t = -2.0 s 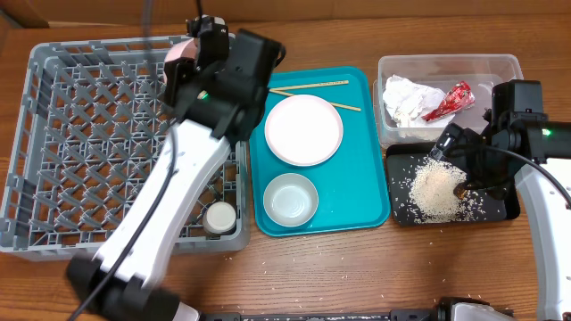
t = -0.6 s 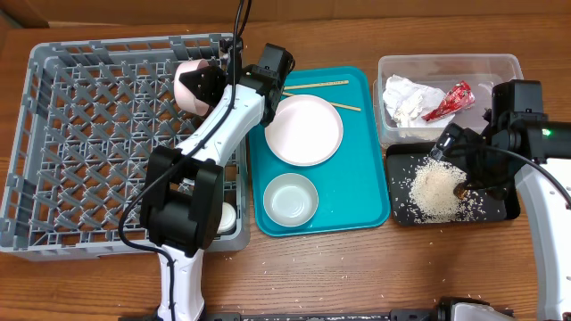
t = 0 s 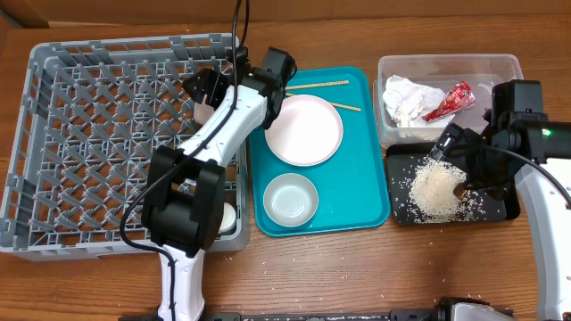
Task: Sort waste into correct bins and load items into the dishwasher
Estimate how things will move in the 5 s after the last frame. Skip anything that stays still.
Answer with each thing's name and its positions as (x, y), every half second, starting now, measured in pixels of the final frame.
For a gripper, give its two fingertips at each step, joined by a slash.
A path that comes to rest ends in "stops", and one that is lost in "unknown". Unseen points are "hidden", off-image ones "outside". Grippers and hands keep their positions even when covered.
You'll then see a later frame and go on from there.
pale grey bowl: (291, 200) (291, 200) (291, 200) (291, 200) (291, 200) (291, 200) (294, 203) (300, 191) (199, 157) (171, 153) (176, 152)
robot's left gripper: (187, 86)/(210, 99) (207, 91)/(243, 103) (259, 115)/(296, 126) (289, 156)/(321, 174) (283, 168)/(310, 191) (269, 174)/(286, 189) (273, 187)/(280, 193) (279, 182)/(279, 182) (185, 165)/(185, 165) (139, 162)/(140, 162) (164, 150)/(164, 150)

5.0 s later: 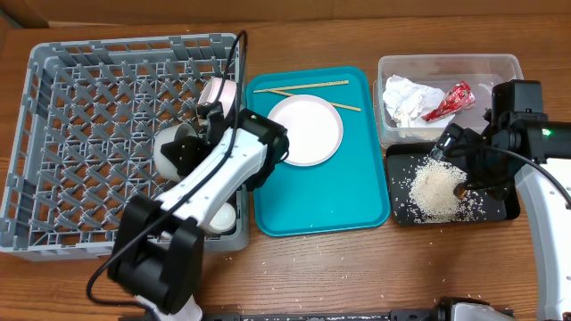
pale grey bowl: (176, 152) (189, 144) (198, 151) (202, 158) (205, 165) (210, 169) (216, 173) stops
pink plate: (303, 130) (303, 130) (303, 130) (303, 130) (303, 130) (303, 130) (303, 130) (302, 132) (300, 135) (304, 143) (319, 161)
robot's left gripper: (164, 150)/(164, 150) (176, 146)/(176, 146) (168, 158)/(182, 161) (169, 165)/(184, 170) (188, 166)/(208, 175) (228, 172)/(250, 183) (291, 113)/(324, 115) (274, 139)/(307, 136) (277, 158)/(291, 154) (294, 165)/(306, 161) (329, 178)/(349, 178)

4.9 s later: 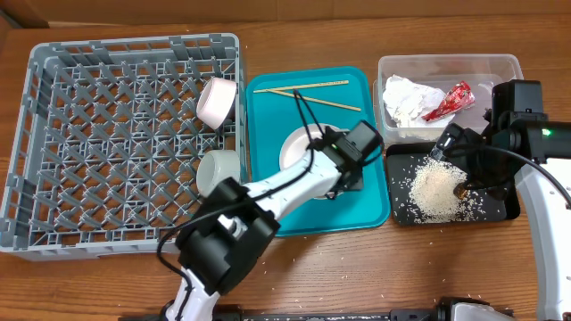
pink plate: (319, 160) (320, 162) (320, 161) (330, 162) (264, 107) (181, 37) (111, 44) (142, 59) (160, 68) (165, 71) (166, 72)
robot's left gripper: (329, 179)/(348, 178) (302, 149)/(331, 151) (278, 146)/(304, 150) (293, 156)/(293, 156) (278, 105)/(278, 105) (153, 49)/(153, 49) (96, 50)/(96, 50) (122, 60)/(122, 60) (143, 75)/(144, 75) (132, 79)/(176, 77) (255, 23)/(300, 49)

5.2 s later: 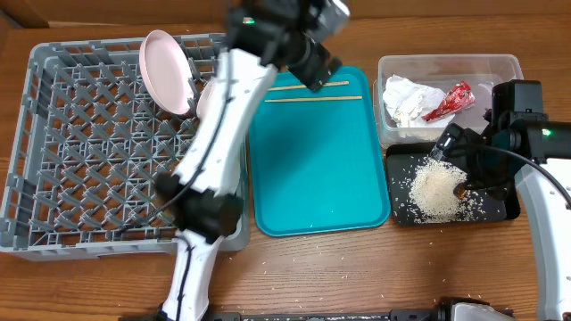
wooden chopstick: (313, 100) (313, 100) (313, 100) (313, 101) (311, 109) (312, 116) (302, 123) (252, 127) (203, 130) (178, 138) (181, 138)
robot's left gripper: (291, 40)/(326, 72) (305, 83)/(326, 110) (306, 91)/(324, 115) (306, 95)/(323, 118) (301, 115)/(312, 128) (306, 120)/(307, 120) (304, 134)/(304, 134) (283, 90)/(283, 90) (202, 154)/(203, 154) (173, 159)/(173, 159) (178, 158)/(178, 158)

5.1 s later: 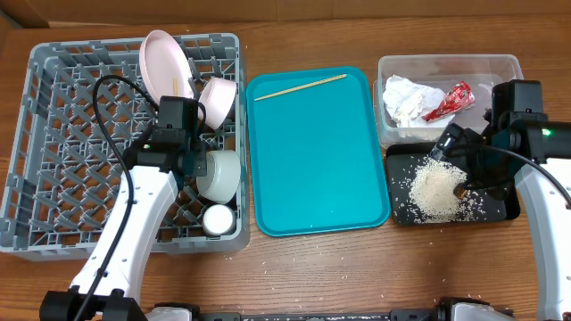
wooden chopstick: (181, 138) (185, 148) (188, 159) (191, 167) hidden (191, 167) stops
wooden chopstick: (301, 87) (301, 87) (301, 87) (301, 87) (301, 87) (301, 87) (301, 87) (302, 92) (304, 99) (291, 95) (275, 88)
robot's left gripper: (178, 160)/(178, 160) (174, 168)/(183, 167) (171, 158)/(195, 155) (233, 50)/(266, 59) (275, 70)/(296, 85) (285, 83)/(302, 99) (285, 85)/(301, 100) (287, 90)/(303, 105) (283, 112)/(294, 119) (303, 126)/(303, 126) (297, 127)/(297, 127)

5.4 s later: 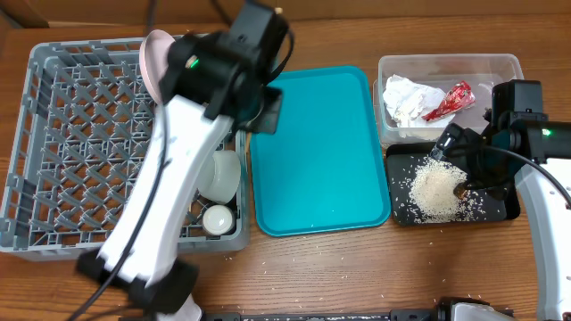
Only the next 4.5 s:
wooden chopstick: (261, 83) (230, 116) (206, 146) (182, 177) (180, 180) (177, 183) stops
robot's left gripper: (250, 120)/(250, 120) (184, 184)/(185, 184) (172, 199)/(172, 198) (176, 197)/(189, 196) (174, 192)/(189, 189) (136, 170)/(183, 163) (137, 198)/(192, 189) (140, 203)/(193, 191) stops
robot's right gripper: (434, 153)/(477, 179) (434, 153)/(477, 179) (434, 153)/(477, 179) (434, 153)/(477, 179) (434, 153)/(477, 179) (434, 153)/(477, 179) (434, 153)/(477, 179) (438, 151)/(481, 178) (442, 182)/(493, 201) (439, 122)/(489, 125)

